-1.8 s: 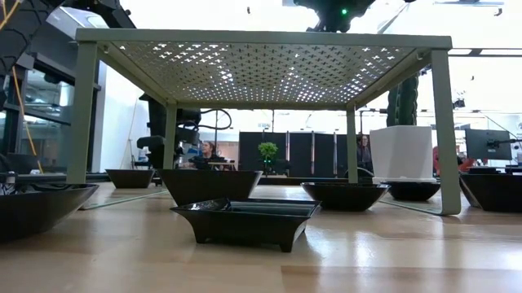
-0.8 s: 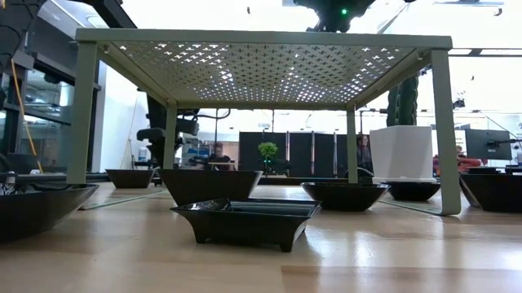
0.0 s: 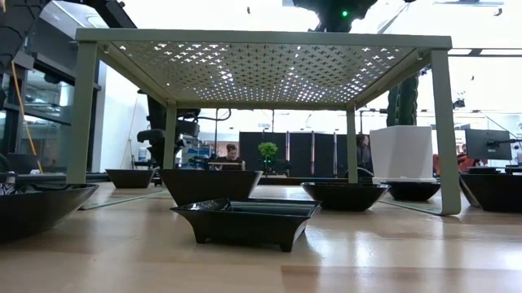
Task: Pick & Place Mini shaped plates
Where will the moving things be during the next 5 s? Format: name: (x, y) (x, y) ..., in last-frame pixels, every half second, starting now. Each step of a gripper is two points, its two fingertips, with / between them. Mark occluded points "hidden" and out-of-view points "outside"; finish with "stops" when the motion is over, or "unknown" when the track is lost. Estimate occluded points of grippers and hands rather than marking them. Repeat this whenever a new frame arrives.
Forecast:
robot's left gripper: (169, 165)/(167, 165) (168, 166)/(165, 166) (168, 166)/(165, 166) (167, 171)/(164, 171) (165, 171)/(165, 171) (165, 165)/(165, 165) (165, 137)/(165, 137) (161, 106)/(161, 106) (175, 70)/(175, 70) (183, 40)/(183, 40) (197, 33)/(197, 33)
robot's right gripper: (306, 50)/(313, 36) (306, 50)/(313, 36) (306, 50)/(313, 36) (306, 50)/(313, 36) (306, 50)/(313, 36) (306, 50)/(313, 36) (306, 50)/(313, 36) (307, 52)/(314, 37) (310, 52)/(317, 37) (312, 57)/(318, 43) (310, 63)/(317, 49)

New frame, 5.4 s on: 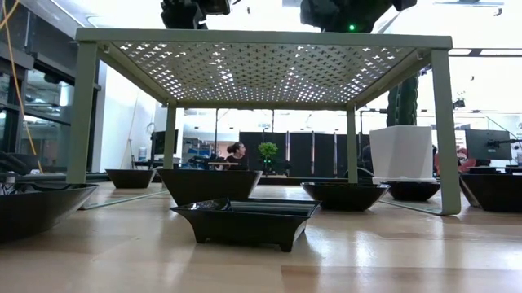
robot's left gripper: (197, 44)/(197, 44) (196, 42)/(196, 42) (199, 45)/(199, 45) (199, 43)/(199, 43) (201, 44)/(199, 42) (202, 46)/(199, 42) (203, 59)/(201, 57) (203, 60)/(202, 60) (201, 53)/(201, 53) (201, 55)/(201, 55) (189, 64)/(189, 64)
robot's right gripper: (313, 67)/(319, 52) (315, 69)/(320, 54) (318, 72)/(323, 57) (319, 74)/(324, 60) stops

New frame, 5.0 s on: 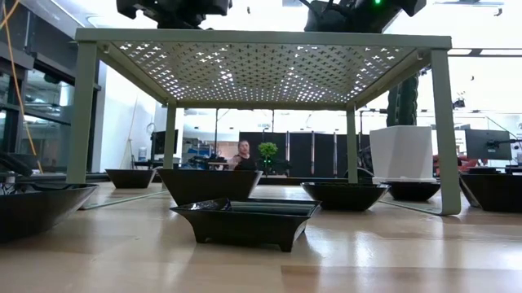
glossy black mini plate: (201, 41) (201, 41) (206, 36) (204, 36) (203, 37) (202, 37) (203, 35) (205, 33) (206, 31) (206, 33) (203, 37)
robot's left gripper: (189, 64)/(189, 64) (191, 68)/(191, 68) (193, 54)/(193, 54) (189, 52)/(189, 52) (187, 53)/(187, 53) (187, 53)/(187, 53) (188, 52)/(188, 52) (199, 33)/(195, 29) (198, 43)/(194, 39) (202, 50)/(193, 43) (198, 58)/(187, 49)
robot's right gripper: (321, 76)/(326, 60) (321, 76)/(326, 60) (321, 76)/(326, 60) (321, 76)/(325, 61) (290, 25)/(297, 14) outside outside outside (268, 4)/(266, 4) (271, 12)/(268, 11) (271, 13)/(268, 13)

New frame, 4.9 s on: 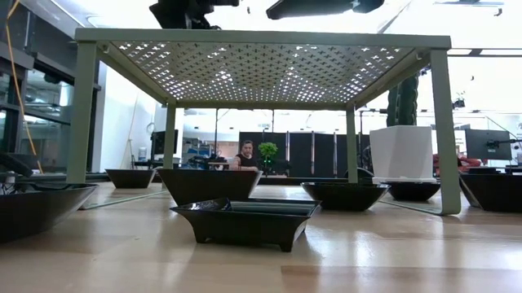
glossy black mini plate: (204, 37) (201, 39) (205, 31) (199, 26) (186, 28) hidden hidden hidden hidden hidden hidden
robot's left gripper: (200, 54)/(189, 45) (194, 57)/(189, 53) (192, 41)/(191, 41) (189, 32)/(188, 32) (184, 19)/(184, 19) (190, 18)/(190, 18) (178, 34)/(178, 34) (186, 40)/(186, 40) (185, 43)/(185, 43) (188, 45)/(188, 45) (187, 49)/(186, 46)
robot's right gripper: (271, 13)/(268, 12) (272, 15)/(269, 14) (271, 16)/(269, 15) (272, 19)/(270, 18) (274, 24)/(272, 22) (275, 26)/(273, 25) (276, 27)/(273, 25) (275, 28)/(273, 25) outside (312, 8)/(312, 3) (313, 9)/(312, 4)

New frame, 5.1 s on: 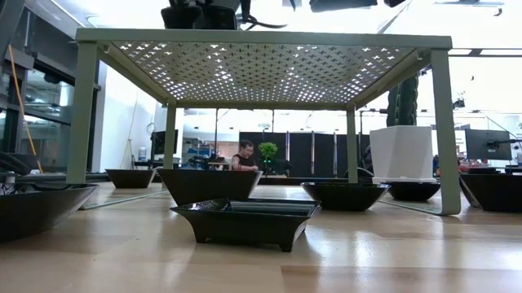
robot's left gripper: (187, 51)/(185, 44) (188, 47)/(183, 34) (178, 60)/(171, 53) (184, 61)/(175, 55) (192, 62)/(184, 56) (184, 72)/(175, 66) (185, 48)/(176, 39) (186, 56)/(178, 51) (177, 30)/(172, 29) (149, 103)/(144, 102) (136, 141)/(131, 140)
robot's right gripper: (313, 9)/(312, 5) (315, 14)/(314, 9) (314, 22)/(315, 17) (315, 35)/(316, 30) (317, 39)/(318, 34) (318, 40)/(319, 35) (319, 41)/(319, 36) (320, 42)/(320, 38) (321, 45)/(322, 40) (324, 36)/(325, 32) (338, 30)/(342, 25)

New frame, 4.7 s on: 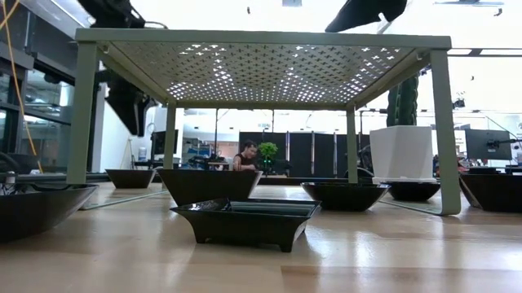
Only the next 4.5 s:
black square mini bowl: (130, 178) (130, 178) (130, 178) (132, 178) (132, 178) (133, 178) (136, 178) (143, 153) (160, 101) hidden
robot's left gripper: (141, 122)/(136, 120) (133, 145)/(128, 144) (132, 147)/(129, 146) (131, 161)/(128, 161) (130, 160)/(124, 161) (130, 159)/(125, 161) (127, 160)/(127, 160) (131, 142)/(131, 142) (152, 89)/(152, 89) (188, 41)/(188, 41)
robot's right gripper: (327, 32)/(329, 27) (353, 36)/(357, 33) (371, 36)/(375, 39) (375, 30)/(376, 35) (374, 24)/(375, 30) (376, 28)/(375, 34) stops

